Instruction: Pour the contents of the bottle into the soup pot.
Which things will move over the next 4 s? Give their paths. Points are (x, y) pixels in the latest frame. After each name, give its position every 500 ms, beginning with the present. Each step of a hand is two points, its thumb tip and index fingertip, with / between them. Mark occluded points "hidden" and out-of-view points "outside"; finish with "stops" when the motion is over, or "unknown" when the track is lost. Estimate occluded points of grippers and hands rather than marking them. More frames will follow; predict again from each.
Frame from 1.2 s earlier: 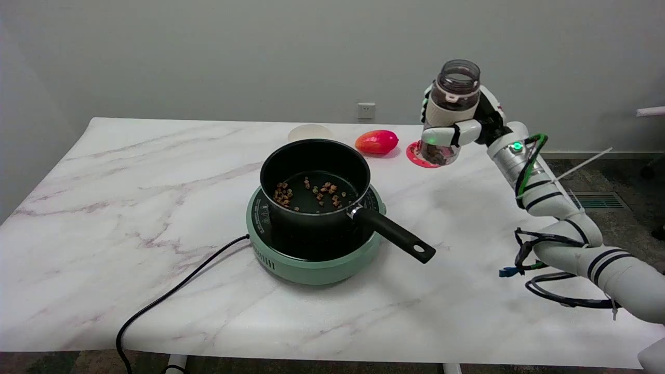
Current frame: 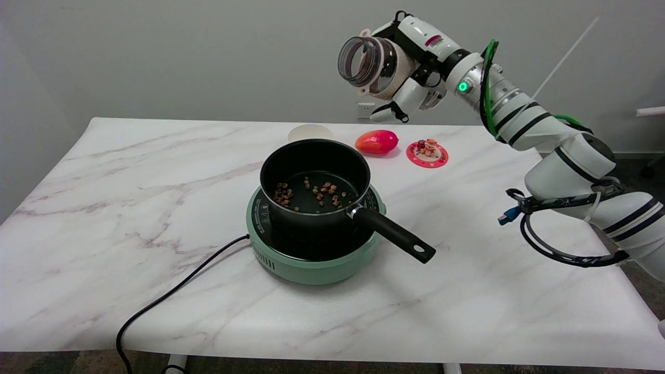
clear plastic bottle: (394, 74) (378, 87) (366, 97) (372, 96) (380, 98) (386, 91) (378, 80) (374, 72) (371, 67)
white robot hand: (373, 115)/(363, 89) (370, 133)/(346, 98) (369, 147)/(334, 105) (379, 144)/(340, 108) (391, 141)/(348, 110) (396, 130)/(352, 103) (386, 119)/(342, 95) (380, 112)/(336, 89) (377, 108)/(333, 86)

